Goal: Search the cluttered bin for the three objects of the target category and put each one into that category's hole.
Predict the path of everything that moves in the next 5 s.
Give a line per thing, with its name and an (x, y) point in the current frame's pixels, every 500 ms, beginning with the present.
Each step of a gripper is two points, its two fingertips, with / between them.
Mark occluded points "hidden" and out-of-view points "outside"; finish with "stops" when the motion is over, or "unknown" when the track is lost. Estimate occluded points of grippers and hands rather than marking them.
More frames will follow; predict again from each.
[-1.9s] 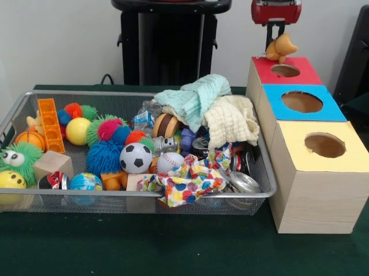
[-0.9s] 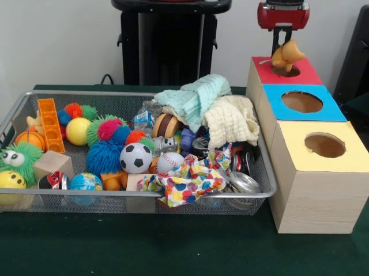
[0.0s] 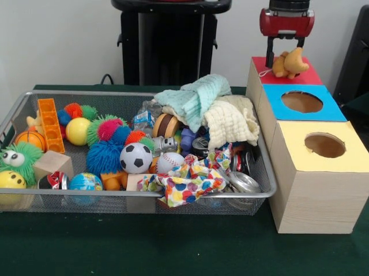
tan plush elephant: (289, 64) (289, 71) (288, 73) (288, 73) (286, 73) (286, 72) (289, 72) (295, 73) (294, 72) (292, 69) (291, 63)
gripper: (289, 66)/(271, 66) (288, 68)/(269, 67) (286, 69)/(267, 68) (285, 69)/(267, 68) (275, 68)/(275, 68) (276, 67)/(276, 67) (281, 68)/(281, 68) (283, 69)/(283, 69) (282, 69)/(282, 69) (279, 65)/(279, 65) (280, 57)/(280, 57)

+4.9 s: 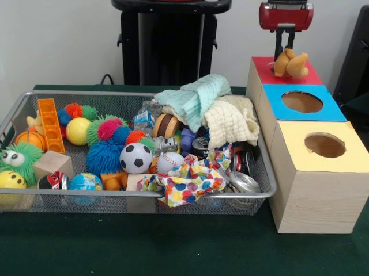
tan plush elephant: (291, 64) (294, 59) (295, 57) (289, 60) (277, 58) (275, 59) (275, 59) (275, 59) (283, 57) stops
gripper: (279, 61)/(279, 61) (282, 54)/(282, 54) (283, 54)/(283, 54) (280, 56)/(280, 56) (265, 56)/(264, 56) (263, 56)/(263, 56) (265, 56)/(265, 56) (265, 56)/(265, 56) (273, 54)/(273, 54) stops

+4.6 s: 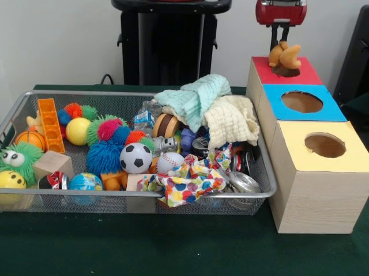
tan plush elephant: (284, 56) (283, 56) (283, 56) (284, 57) (285, 58) (285, 59) (286, 61) stops
gripper: (274, 54)/(274, 54) (272, 54)/(272, 54) (272, 54)/(272, 54) (272, 56)/(272, 56) (273, 58)/(273, 58) (273, 58)/(273, 58) (274, 60)/(274, 60) (275, 62)/(275, 62) stops

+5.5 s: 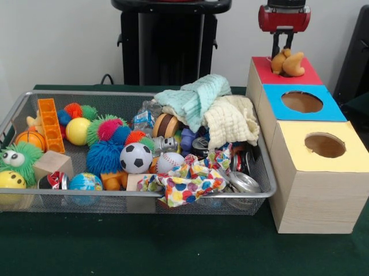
gripper: (277, 60)/(276, 60) (285, 60)/(268, 60) (286, 59)/(269, 59) (293, 34)/(275, 34) (287, 28)/(287, 28) (291, 28)/(291, 28) (287, 40)/(287, 40) (278, 52)/(278, 52) (273, 58)/(273, 58) (273, 64)/(273, 64) (272, 66)/(272, 66)

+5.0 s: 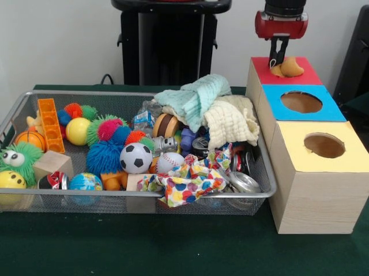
gripper: (272, 66)/(272, 66) (272, 68)/(272, 68) (273, 74)/(273, 74) stops

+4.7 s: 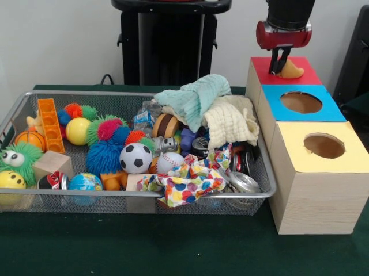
gripper: (273, 73)/(273, 73) (272, 72)/(272, 72) (268, 59)/(268, 59) (270, 26)/(270, 26) (267, 30)/(267, 30) (240, 51)/(240, 51) (208, 70)/(208, 70) (202, 91)/(202, 91) (198, 55)/(198, 55) (186, 1)/(186, 1) (191, 5)/(191, 5)

